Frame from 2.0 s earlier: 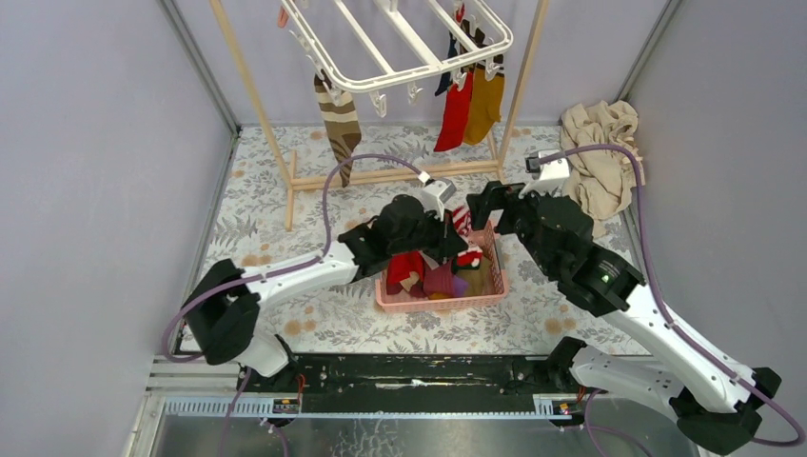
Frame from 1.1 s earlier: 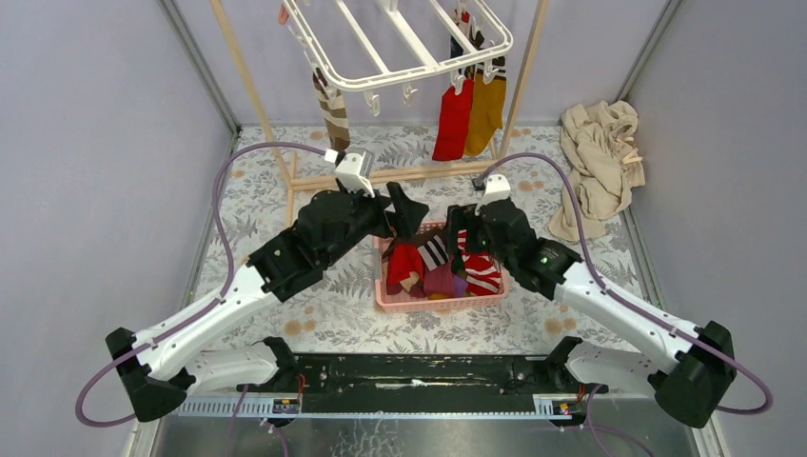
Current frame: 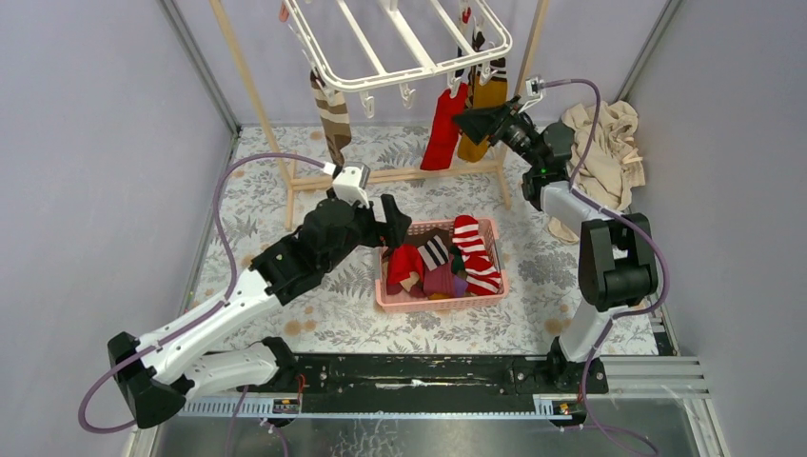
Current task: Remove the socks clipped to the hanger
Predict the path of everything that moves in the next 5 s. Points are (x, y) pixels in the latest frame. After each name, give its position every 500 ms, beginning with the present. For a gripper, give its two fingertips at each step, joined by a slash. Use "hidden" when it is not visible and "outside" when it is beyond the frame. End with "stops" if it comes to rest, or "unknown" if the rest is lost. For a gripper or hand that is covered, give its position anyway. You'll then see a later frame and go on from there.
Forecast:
red sock: (444, 129) (444, 128) (444, 126) (443, 131) (435, 135) (426, 138) (426, 140) (425, 140) (416, 133) (407, 127) (397, 122)
mustard yellow sock: (484, 112) (485, 113) (487, 114) (483, 115) (481, 116) (479, 117) (480, 118) (479, 120) (479, 126) (478, 131) (479, 136)
brown argyle sock: (477, 72) (477, 75) (477, 78) (477, 81) (476, 87) (475, 93) (479, 92) stops
brown and beige striped sock: (333, 114) (331, 113) (329, 112) (323, 106) (320, 102) (319, 100) (324, 102) (317, 95) stops
navy patterned sock: (464, 53) (467, 54) (470, 55) (468, 57) (468, 61) (470, 66) (477, 68) stops
robot's left gripper: (375, 213)/(410, 218) (394, 179)/(427, 189) (410, 161)/(440, 174) (399, 167)/(429, 180) (388, 172)/(419, 185) (387, 181)/(418, 192) (399, 179)/(429, 191) (409, 178)/(432, 186) (416, 178)/(416, 178) (394, 162)/(394, 162) (381, 161)/(381, 161)
robot's right gripper: (454, 116)/(463, 111) (455, 134)/(456, 133) (459, 131)/(459, 130) (457, 139)/(471, 132) (431, 142)/(437, 134) (418, 152)/(418, 152) (415, 155)/(416, 155) (416, 156)/(416, 156) (417, 162)/(419, 161) (428, 157)/(438, 149) (421, 110)/(435, 105)

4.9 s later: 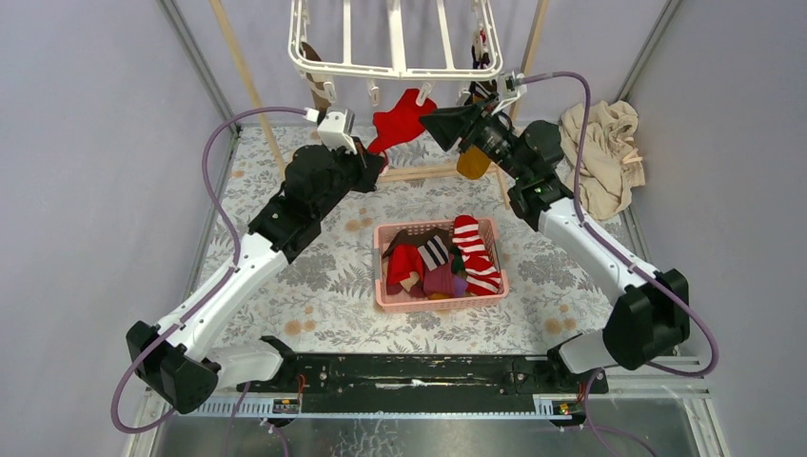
red sock: (400, 122) (399, 125) (403, 128) (406, 131) (400, 150) (404, 203) (433, 258) (443, 287) stops
brown and beige striped sock: (319, 93) (321, 94) (322, 96) (323, 97) (322, 98) (324, 103) (324, 108) stops
robot's left gripper: (383, 158)/(383, 158) (381, 162)/(381, 162) (386, 165)/(386, 165) (389, 168)/(389, 168) (389, 171)/(389, 171) (403, 183)/(403, 183) (433, 244)/(435, 245) (422, 241)/(449, 250) (415, 208)/(445, 217) (402, 185)/(432, 191) (410, 166)/(436, 177)
robot's right gripper: (421, 117)/(434, 111) (426, 97)/(442, 92) (421, 92)/(438, 88) (420, 89)/(436, 86) (429, 83)/(434, 82) (427, 99)/(447, 96) (502, 127)/(520, 132) (492, 114)/(509, 119) (474, 121)/(493, 121) (476, 124)/(476, 124) (470, 127)/(470, 127)

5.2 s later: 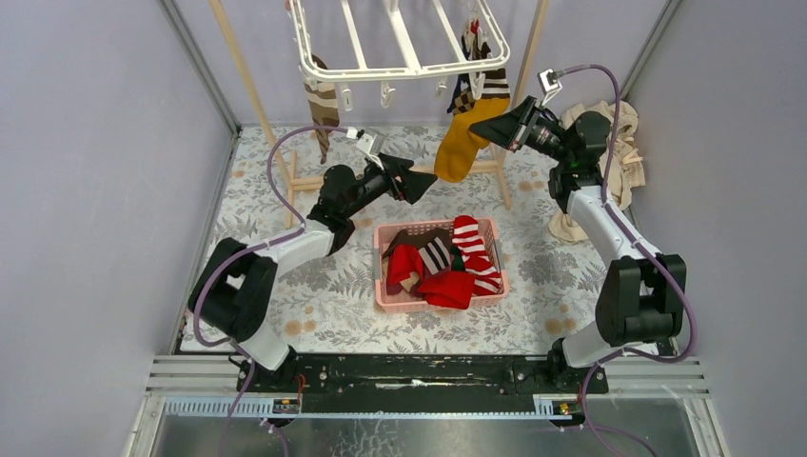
mustard yellow sock: (472, 129) (473, 129) (471, 137) (462, 142) (457, 145) (455, 145) (458, 145) (457, 146) (455, 147) (447, 152) (443, 157)
brown argyle sock: (472, 86) (481, 89) (477, 93) (484, 104) (484, 109) (480, 110) (481, 107) (482, 107) (482, 104) (478, 106) (478, 110)
brown and beige striped sock: (323, 107) (326, 107) (323, 102) (326, 96) stops
navy patterned sock: (464, 67) (476, 65) (472, 71) (487, 74) stops
robot's left gripper: (412, 160)/(433, 171) (436, 145)/(447, 161) (458, 158)/(460, 160) (451, 161)/(451, 161) (449, 168)/(449, 168) (449, 166)/(449, 166) (448, 166)/(448, 166) (447, 168)/(447, 168) (446, 175)/(446, 175) (435, 186)/(435, 186) (434, 188)/(434, 188)
robot's right gripper: (470, 126)/(470, 126) (470, 130)/(470, 130) (470, 133)/(470, 133) (475, 143)/(481, 143) (493, 110)/(514, 104) (470, 97)/(494, 89) (467, 84)/(491, 77) (472, 71)/(493, 64) (483, 71)/(489, 69) stops

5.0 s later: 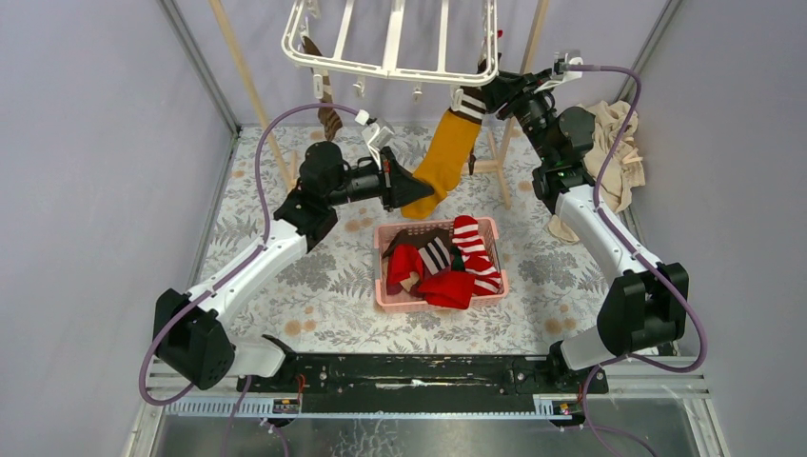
mustard yellow sock: (445, 154) (419, 199) (425, 230) (430, 251) (429, 248) (433, 241) stops
brown argyle sock: (478, 110) (476, 112) (476, 118) (475, 115) (480, 111) (489, 115) (497, 122) (488, 139) (486, 137) (487, 135) (484, 141)
brown and beige striped sock: (324, 93) (323, 96) (323, 90) (321, 93) (325, 97) (329, 107) (333, 120) (320, 112) (321, 103) stops
robot's left gripper: (434, 188)/(434, 188) (435, 189)/(435, 189) (446, 210)/(446, 211) (438, 246)/(446, 252) (433, 230)/(450, 240) (429, 217)/(447, 229) (428, 213)/(448, 226) (459, 178)/(474, 197) (469, 171)/(479, 187) (468, 168)/(478, 184) (455, 162)/(469, 179)
robot's right gripper: (479, 73)/(491, 70) (485, 69)/(488, 69) (481, 96)/(508, 96) (469, 125)/(493, 127) (456, 120)/(481, 122) (477, 126)/(477, 126) (480, 119)/(480, 119) (471, 134)/(471, 134) (468, 143)/(468, 143) (468, 149)/(468, 149) (465, 152)/(465, 152)

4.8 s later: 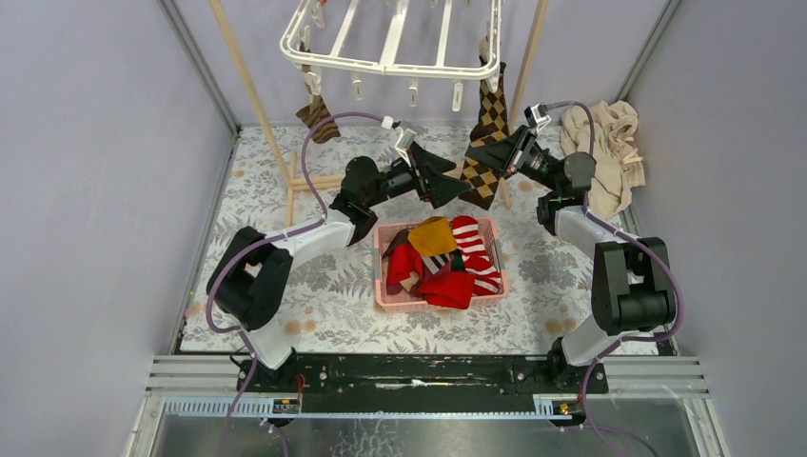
brown argyle sock: (485, 141) (482, 140) (483, 136) (485, 130) (522, 115) (473, 113) (488, 101) (494, 104) (488, 110) (483, 117) (483, 121)
robot's left gripper: (454, 162)/(468, 179) (463, 162)/(474, 179) (473, 170)/(474, 171) (470, 158)/(471, 159) (466, 163)/(467, 163) (457, 164)/(460, 167) (431, 155)/(453, 166) (418, 152)/(442, 164) (416, 154)/(440, 166) (416, 160)/(437, 173) (432, 153)/(440, 167)
robot's right gripper: (467, 151)/(467, 151) (459, 156)/(459, 156) (457, 155)/(457, 157) (480, 117)/(495, 117) (515, 77)/(534, 77) (509, 102)/(527, 103) (459, 133)/(480, 128) (476, 118)/(501, 120) (461, 117)/(479, 120) (469, 118)/(469, 118) (471, 123)/(471, 123)

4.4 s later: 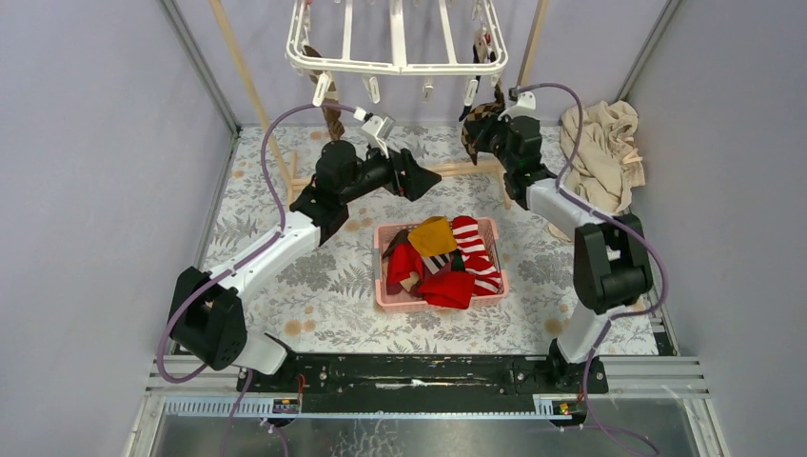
brown argyle sock: (483, 116) (483, 120) (483, 124) (483, 127) (482, 126) (475, 127) (462, 127) stops
robot's left gripper: (415, 160)/(438, 172) (430, 153)/(440, 166) (438, 147)/(445, 163) (458, 149)/(465, 168) (468, 156)/(468, 156) (463, 160)/(463, 160) (451, 159)/(451, 159) (449, 160)/(449, 160) (448, 162)/(448, 162) stops
robot's right gripper: (469, 123)/(469, 123) (475, 116)/(475, 116) (465, 131)/(465, 131) (460, 139)/(460, 139) (459, 140)/(459, 140) (460, 149)/(469, 151) (512, 97)/(529, 99) (520, 62)/(533, 64) (504, 44)/(518, 41) (486, 41)/(503, 35) (484, 41)/(499, 37)

